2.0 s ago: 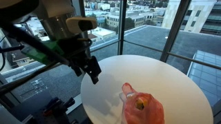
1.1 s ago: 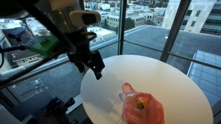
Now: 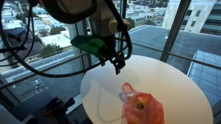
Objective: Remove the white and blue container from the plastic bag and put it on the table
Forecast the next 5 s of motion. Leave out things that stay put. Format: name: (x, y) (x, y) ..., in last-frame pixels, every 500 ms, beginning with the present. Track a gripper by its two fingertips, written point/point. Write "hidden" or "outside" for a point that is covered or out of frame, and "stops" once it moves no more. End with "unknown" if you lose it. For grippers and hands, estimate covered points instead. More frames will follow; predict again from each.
white and blue container: (131, 97) (131, 97) (131, 97) (131, 97) (131, 97) (131, 97) hidden hidden (136, 100) (137, 99) (134, 92)
gripper: (117, 74)/(104, 66) (121, 77)/(107, 69) (130, 81)/(116, 73) (133, 90)/(120, 81) (133, 98)/(122, 87) (133, 98)/(122, 88) (134, 101)/(123, 90) (135, 105)/(125, 94) (138, 104)/(128, 93) (136, 99)/(131, 94) (133, 92)/(128, 87)

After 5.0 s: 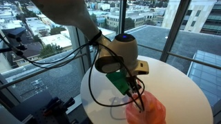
white and blue container: (134, 92) (126, 87) (119, 84) (116, 86) (110, 84) (108, 82) (108, 82) (108, 78) (107, 79) (106, 83) (104, 85)
red plastic bag: (145, 107) (144, 107) (142, 106) stops
gripper: (133, 92)/(128, 87) (125, 88)/(120, 83) (122, 85)/(117, 81) (119, 89)/(114, 85) (112, 86)/(106, 82) (110, 84)/(105, 80) (110, 84)/(105, 80) (111, 80)/(105, 76) (109, 80)/(104, 77) (108, 84)/(103, 81) (107, 85)/(102, 82)

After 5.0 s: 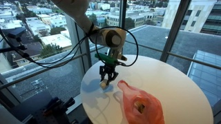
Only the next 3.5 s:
gripper: (107, 85)/(102, 82) (108, 85)/(103, 83) (111, 86)/(104, 83) (114, 84)/(105, 80) (119, 76)/(109, 73) (117, 73)/(107, 69) (116, 69)/(106, 64) (115, 59)/(104, 53)

